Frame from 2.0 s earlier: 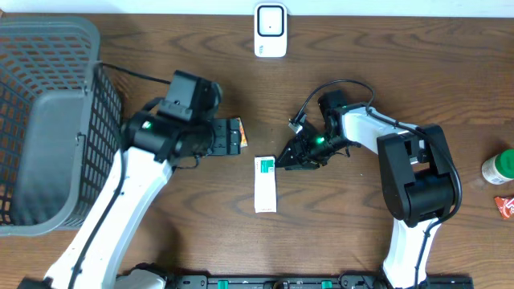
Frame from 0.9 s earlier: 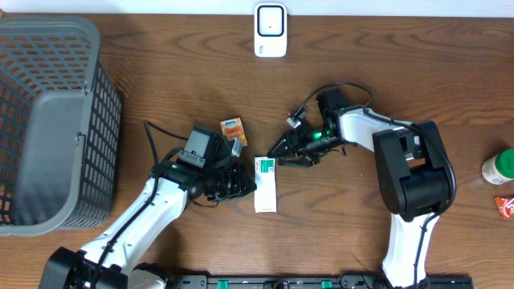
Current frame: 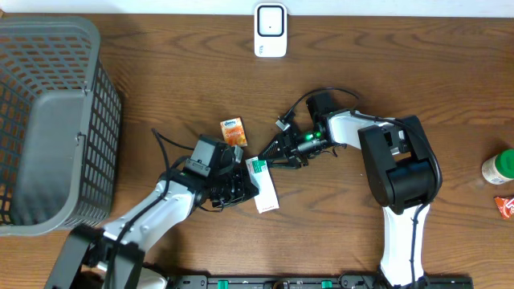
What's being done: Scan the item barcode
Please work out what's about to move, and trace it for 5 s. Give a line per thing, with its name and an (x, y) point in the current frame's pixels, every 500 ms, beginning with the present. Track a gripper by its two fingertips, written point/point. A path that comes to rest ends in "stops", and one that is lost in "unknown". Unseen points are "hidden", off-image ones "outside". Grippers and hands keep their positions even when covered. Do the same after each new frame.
robot's left gripper: (257, 193)/(258, 192) (257, 195)/(258, 194) (257, 196)/(258, 195) (257, 196)/(258, 196) (261, 197)/(262, 197) (262, 189)/(265, 188) (218, 213)/(228, 209) (235, 192)/(242, 189) (245, 189)/(251, 186) stops
robot's right gripper: (260, 160)/(268, 167) (261, 160)/(268, 167) (255, 163)/(263, 170) (253, 172)/(253, 172) (267, 170)/(267, 170) (297, 158)/(311, 162) (299, 155)/(319, 160) (293, 154)/(298, 155) (275, 166)/(275, 166) (269, 174)/(269, 174) (270, 177)/(270, 177)

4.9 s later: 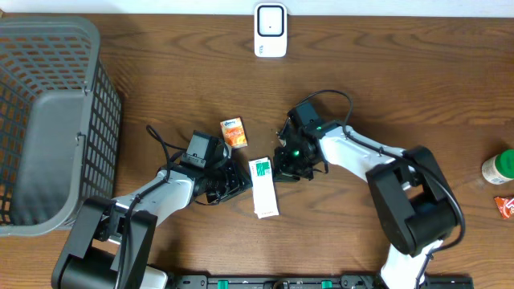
white Panadol box: (263, 188) (267, 184) (267, 184) (273, 183) (273, 183) (272, 184) (268, 181) (268, 182) (267, 182) (270, 181) (259, 186)
robot's left gripper: (245, 188)/(251, 185) (245, 188)/(251, 184) (249, 189)/(250, 189) (260, 188)/(261, 188) (260, 189)/(261, 188) (260, 189)/(261, 188) (260, 189)/(261, 188) (260, 188)/(261, 188) (260, 188)/(261, 188) (252, 190)/(264, 182) (224, 201)/(242, 190)
robot's right gripper: (270, 179)/(270, 179) (268, 172)/(268, 172) (292, 174)/(293, 174) (291, 173)/(292, 173) (280, 176)/(280, 176) (279, 178)/(279, 178) (272, 173)/(272, 173) (264, 180)/(264, 180) (262, 179)/(277, 178) (278, 176)/(305, 172) (282, 167)/(309, 163)

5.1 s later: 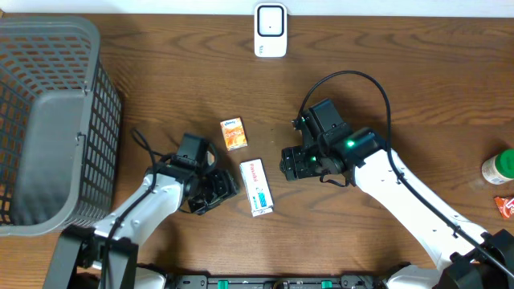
white Panadol box: (256, 187) (256, 187) (256, 187) (256, 187) (256, 187) (256, 187) (261, 188) (266, 188) (265, 190) (261, 192) (254, 191)
robot's left gripper: (217, 202)/(237, 192) (214, 196)/(216, 195) (218, 189)/(219, 188) (203, 184)/(220, 171) (174, 189)/(193, 169) stops
robot's right gripper: (281, 166)/(309, 162) (289, 165)/(303, 163) (273, 174)/(302, 172) (256, 177)/(290, 171) (249, 186)/(283, 180) (243, 181)/(277, 176) (248, 189)/(281, 181) (254, 187)/(279, 180) (250, 186)/(264, 182) (252, 190)/(266, 187) (247, 195)/(258, 193)

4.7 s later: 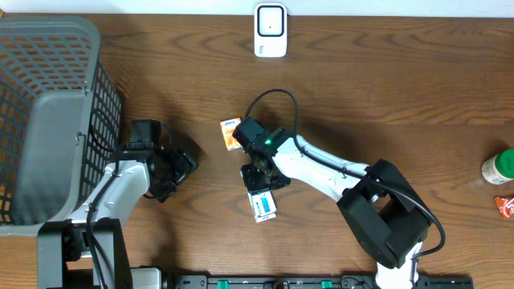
white Panadol box: (259, 193) (251, 189) (242, 185) (241, 165) (241, 141) (258, 101) (278, 57) (296, 21) hidden (273, 18) (275, 37)
robot's right gripper: (252, 190)/(264, 187) (245, 196)/(255, 196) (235, 184)/(241, 187) (241, 166)/(243, 171) (240, 131)/(244, 132) (254, 80)/(263, 80) (275, 54)/(288, 51) (301, 17)/(313, 11) (274, 11)/(280, 2) (269, 13)/(272, 2) (267, 40)/(269, 31)

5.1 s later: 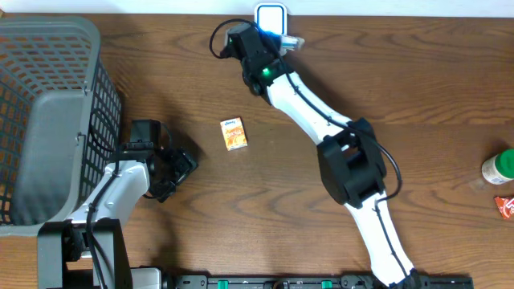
white Panadol box: (275, 40) (324, 21) (384, 75) hidden hidden hidden hidden hidden hidden hidden (428, 100)
robot's right gripper: (274, 43)/(276, 34) (381, 66)/(389, 60) (446, 95)/(485, 97) (368, 62)/(404, 72) (359, 77)/(391, 90) (360, 80)/(390, 95) (360, 69)/(379, 96) (364, 58)/(377, 89) (368, 65)/(374, 79) (373, 76)/(376, 81) (425, 106)/(430, 111)

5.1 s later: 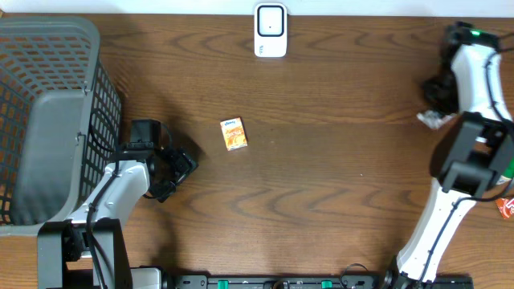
white Panadol box: (444, 109) (446, 111) (448, 113) (450, 114) (450, 115) (451, 116) (443, 115) (435, 105) (435, 105) (435, 106) (433, 109)
robot's right gripper: (442, 113)/(447, 118) (487, 136)/(492, 141) (414, 78)/(414, 78) (428, 88)/(428, 88) (433, 103)/(433, 103) (448, 113)/(448, 113) (437, 115)/(437, 115) (415, 100)/(445, 121) (417, 93)/(445, 116) (416, 96)/(441, 118) (426, 106)/(437, 116)

